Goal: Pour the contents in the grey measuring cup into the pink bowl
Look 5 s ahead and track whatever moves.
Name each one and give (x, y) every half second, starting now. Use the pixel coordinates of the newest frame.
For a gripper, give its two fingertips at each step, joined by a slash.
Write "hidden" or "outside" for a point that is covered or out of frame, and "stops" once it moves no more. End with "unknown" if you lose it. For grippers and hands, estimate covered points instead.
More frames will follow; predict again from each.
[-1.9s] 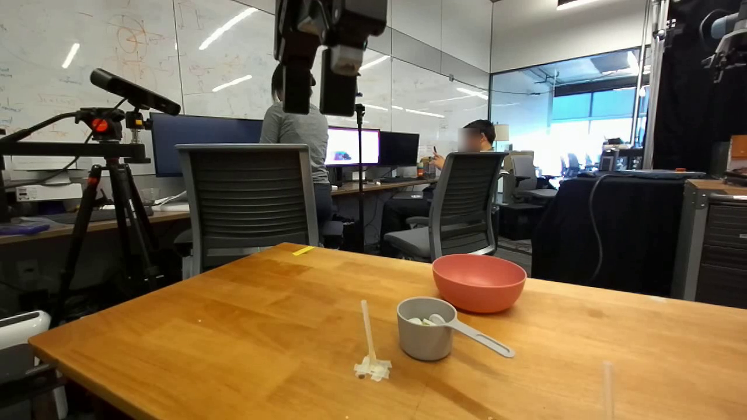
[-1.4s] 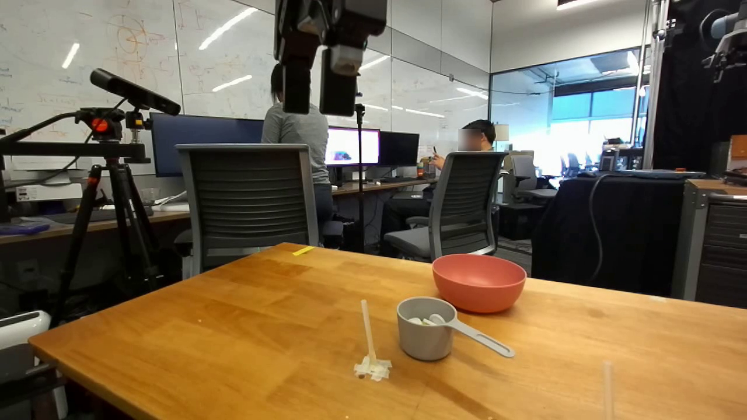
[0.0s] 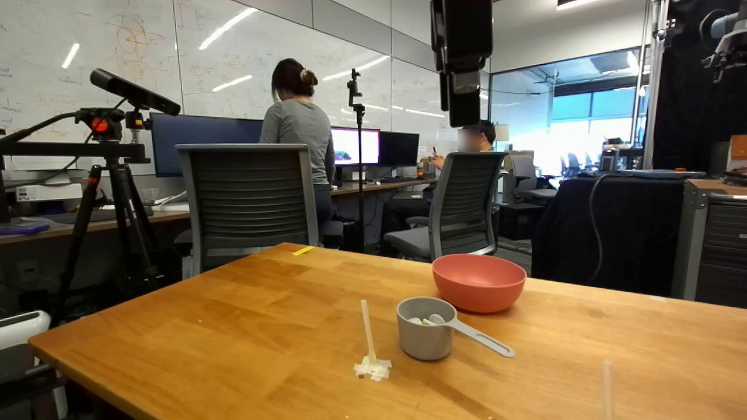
gripper: (468, 125)/(454, 112) (490, 133)/(477, 118) (473, 151)/(473, 132) (430, 212)/(466, 185) (438, 235)/(480, 209) (455, 266)/(494, 243) (454, 293)/(489, 270) (452, 333)/(485, 307) (462, 352)/(495, 322) (461, 367)/(493, 336) (475, 361)/(489, 347)

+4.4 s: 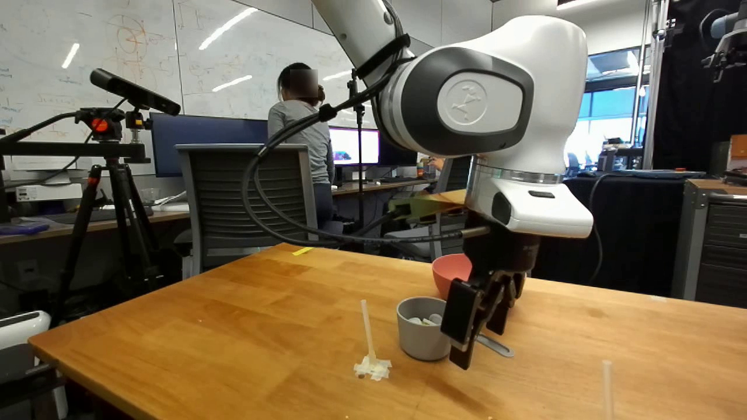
grey measuring cup: (435, 329) (435, 329) (433, 331) (437, 327) (445, 315) (474, 295) (530, 281) (570, 265) (545, 245) (523, 232) (516, 246)
small white pieces: (426, 323) (426, 323) (424, 325) (427, 322) (435, 311) (463, 291) (517, 277) (556, 261) (534, 242) (515, 229) (509, 245)
gripper: (461, 365)/(493, 334) (472, 364)/(489, 346) (481, 355)/(489, 347) (481, 354)/(489, 347) (495, 337)/(502, 329) (508, 310)/(516, 303) (568, 295)/(577, 288) (667, 287)/(678, 278) (632, 249)/(644, 243) (559, 241)/(570, 236) (542, 238)/(551, 233)

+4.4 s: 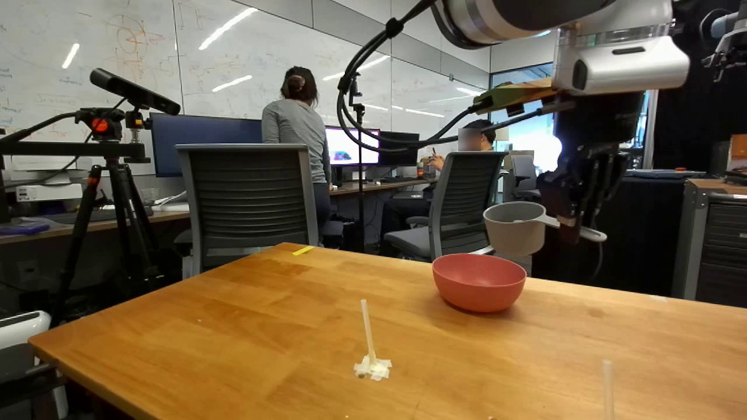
grey measuring cup: (524, 229) (517, 243) (510, 258) (509, 265) (521, 260) (529, 254) (527, 244) (531, 239) (537, 238) (532, 239) (530, 240)
pink bowl: (479, 282) (479, 282) (479, 282) (482, 282) (491, 280) (499, 279) (505, 280) stops
small white pieces: (516, 226) (510, 242) (504, 257) (503, 266) (512, 261) (519, 256) (518, 247) (523, 242) (529, 242) (524, 243) (522, 245)
gripper: (570, 242)/(581, 237) (542, 238)/(551, 233) (539, 259)/(548, 254) (540, 278)/(548, 272) (554, 254)/(560, 246) (565, 264)/(570, 255) (565, 259)/(568, 249) (556, 235)/(559, 224) (578, 243)/(580, 231) (565, 241)/(566, 229) (559, 238)/(559, 227)

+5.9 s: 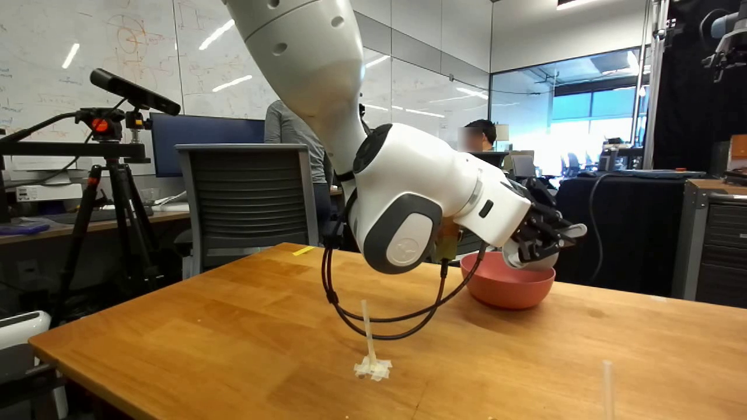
grey measuring cup: (537, 246) (536, 241) (534, 236) (526, 233) (528, 235) (531, 235) (533, 233) (540, 231) (549, 227) (553, 222) (556, 217)
small white pieces: (529, 251) (528, 246) (526, 241) (518, 239) (519, 243) (521, 245) hidden hidden hidden hidden hidden
gripper: (567, 242)/(566, 229) (572, 233)/(570, 220) (562, 229)/(560, 217) (550, 224)/(547, 212) (554, 224)/(551, 212) (555, 222)/(551, 211) (555, 218)/(550, 207) (565, 214)/(559, 203) (574, 210)/(568, 199) (580, 206)/(573, 195) (578, 201)/(570, 191)

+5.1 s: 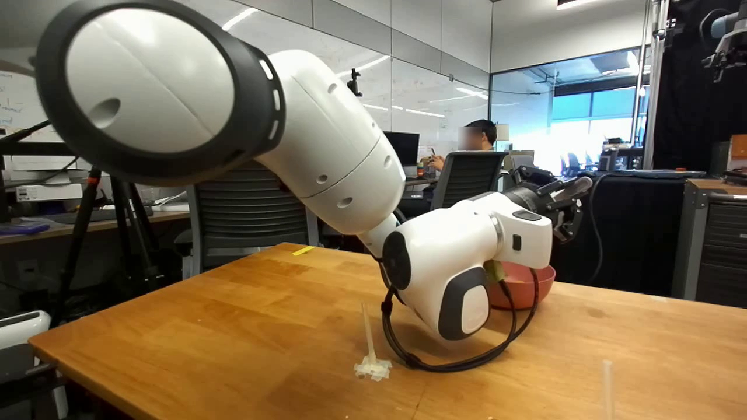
grey measuring cup: (557, 216) (569, 219) (582, 221) (618, 214) (622, 225) (577, 245) (512, 259) (440, 294) (426, 336) stops
gripper: (579, 194)/(571, 184) (582, 196)/(574, 185) (606, 207)/(600, 195) (671, 202)/(670, 188) (672, 230)/(677, 217) (646, 277)/(655, 265) (564, 281)/(573, 273) (490, 316)/(497, 310) (480, 356)/(485, 349) (488, 357)/(496, 343) (492, 343)/(508, 315)

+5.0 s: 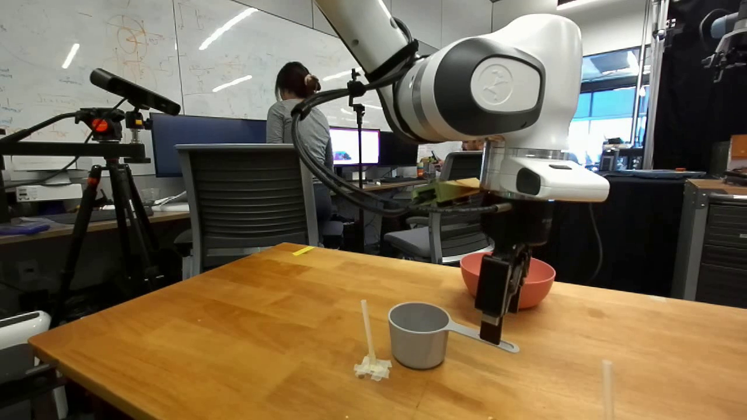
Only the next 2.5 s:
gripper: (492, 343)/(508, 315) (486, 270)/(504, 247) (460, 225)/(481, 204) (455, 220)/(479, 198) (458, 198)/(484, 176) (456, 200)/(482, 178)

